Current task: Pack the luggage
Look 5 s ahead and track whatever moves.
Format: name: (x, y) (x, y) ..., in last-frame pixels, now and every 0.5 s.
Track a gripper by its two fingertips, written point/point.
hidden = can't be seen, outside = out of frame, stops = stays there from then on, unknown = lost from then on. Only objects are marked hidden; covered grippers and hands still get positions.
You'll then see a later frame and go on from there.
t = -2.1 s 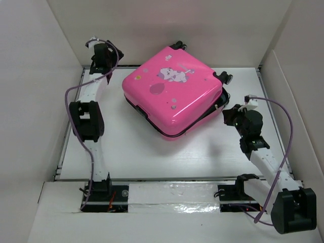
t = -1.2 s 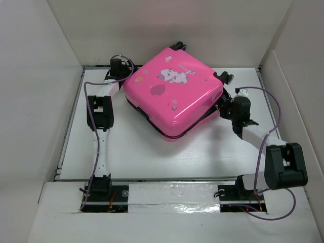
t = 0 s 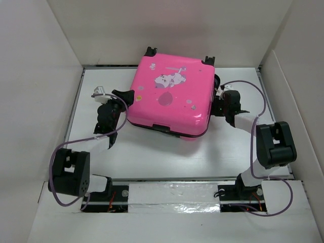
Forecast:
pink hard-shell suitcase: (173, 95) (179, 95) (179, 95) (179, 95) (179, 94) (178, 92) stops
robot's left gripper: (127, 96)/(134, 91) (135, 105)/(144, 100) (126, 121)/(135, 113) (132, 124)/(138, 117) (139, 125)/(142, 116) (134, 105)/(139, 101) (127, 105)/(134, 100) (130, 128)/(130, 127) (138, 126)/(139, 126) (139, 129)/(139, 129) (139, 125)/(140, 125)
robot's right gripper: (209, 109)/(212, 109) (220, 102)/(229, 103) (220, 104)/(224, 104) (219, 102)/(228, 103) (218, 101)/(227, 102) (216, 103)/(224, 104) (214, 105)/(222, 106) (215, 106)/(218, 106) (215, 107)/(217, 107) stops

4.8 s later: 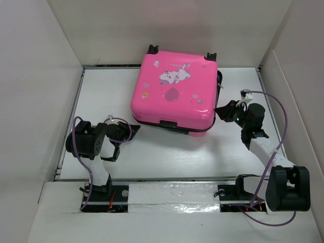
robot's left gripper: (139, 126)/(139, 125) (139, 121)/(140, 121) (137, 115)/(138, 114) (135, 107)/(135, 107) (140, 98)/(140, 98) (142, 102)/(142, 102) (131, 102)/(131, 102) (133, 108)/(134, 108) (132, 109)/(133, 108) (126, 105)/(127, 105) (143, 119)/(144, 119)
robot's right gripper: (215, 109)/(217, 109) (215, 109)/(217, 109) (214, 109)/(220, 109) (213, 111)/(223, 111) (221, 113)/(224, 113) (226, 114)/(226, 114) (222, 117)/(222, 117) (220, 120)/(220, 120) (217, 120)/(221, 120) (216, 121)/(216, 121) (214, 118)/(218, 117)

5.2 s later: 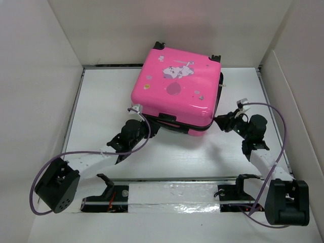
pink hard-shell suitcase: (177, 90) (177, 90) (177, 90) (176, 90) (175, 89) (175, 89) (175, 89) (179, 87) (187, 86) stops
robot's left gripper: (157, 125)/(159, 125) (163, 128)/(166, 128) (164, 130)/(169, 130) (164, 130)/(169, 130) (169, 130)/(174, 129) (174, 129)/(179, 129) (174, 129)/(179, 129) (179, 127)/(184, 127) (186, 120)/(191, 120) (163, 120)/(170, 120) (167, 126)/(174, 125)
robot's right gripper: (214, 117)/(217, 116) (217, 117)/(221, 115) (212, 119)/(217, 115) (210, 118)/(211, 117) (209, 120)/(209, 120) (208, 122)/(209, 122) (207, 121)/(207, 121) (203, 133)/(203, 133) (178, 143)/(178, 143) (221, 123)/(224, 123) (224, 122)/(227, 122)

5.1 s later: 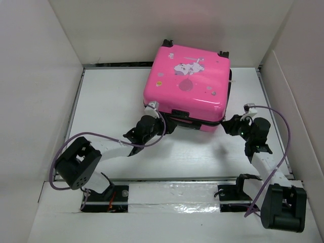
pink hard-shell suitcase: (187, 87) (182, 86) (176, 86) (173, 87) (173, 87) (173, 87) (173, 87) (175, 87) (179, 87) stops
robot's left gripper: (169, 124)/(176, 124) (171, 125)/(178, 125) (171, 124)/(179, 124) (160, 129)/(167, 126) (157, 126)/(164, 123) (159, 125)/(166, 122) (164, 123)/(167, 121) (166, 123)/(169, 121) (174, 124)/(176, 123) (174, 124)/(175, 124) (171, 125)/(173, 125)
robot's right gripper: (221, 122)/(225, 121) (220, 118)/(223, 117) (204, 121)/(204, 121) (210, 117)/(210, 116) (203, 123)/(206, 121) (202, 123)/(205, 120) (203, 122)/(203, 122) (192, 134)/(192, 134) (169, 148)/(169, 148) (198, 130)/(205, 130) (203, 127)/(210, 129)

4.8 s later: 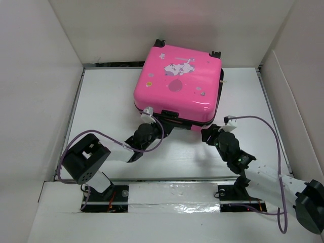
pink hard-shell suitcase: (179, 87) (179, 87) (179, 87) (178, 86) (177, 90) (181, 95) (181, 96) (182, 96) (181, 97) (178, 99) (180, 100)
robot's left gripper: (172, 125)/(173, 125) (171, 125)/(173, 125) (173, 124)/(174, 123) (180, 126)/(180, 125) (172, 129)/(178, 128) (148, 120)/(158, 119) (117, 96)/(123, 87) (134, 96)/(141, 88) (136, 118)/(145, 112) (136, 129)/(148, 123) (133, 118)/(144, 112)
robot's right gripper: (203, 129)/(210, 130) (200, 127)/(207, 128) (202, 126)/(202, 126) (189, 127)/(190, 127) (181, 129)/(181, 129) (197, 136)/(207, 133) (236, 101)/(237, 101) (222, 104)/(225, 105) (220, 92)/(222, 93) (212, 78)/(222, 78) (221, 101)/(221, 101)

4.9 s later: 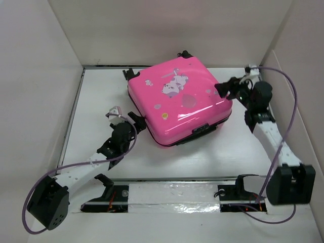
pink hard-shell suitcase: (179, 100) (180, 99) (181, 99) (181, 99) (181, 99) (182, 98) (185, 98) (187, 98) (187, 101) stops
robot's left gripper: (132, 123)/(144, 117) (141, 120)/(142, 120) (145, 129)/(145, 129) (148, 132)/(148, 132) (155, 135)/(156, 135) (158, 134)/(158, 134) (153, 131)/(156, 130) (129, 94)/(140, 85) (133, 72)/(144, 61) (129, 75)/(141, 65) (136, 70)/(141, 66)
robot's right gripper: (217, 84)/(224, 83) (221, 126)/(224, 126) (217, 126)/(222, 126) (218, 123)/(219, 123) (210, 129)/(210, 129) (175, 149)/(175, 149) (160, 143)/(160, 143) (164, 147)/(164, 147) (162, 151)/(162, 151) stops

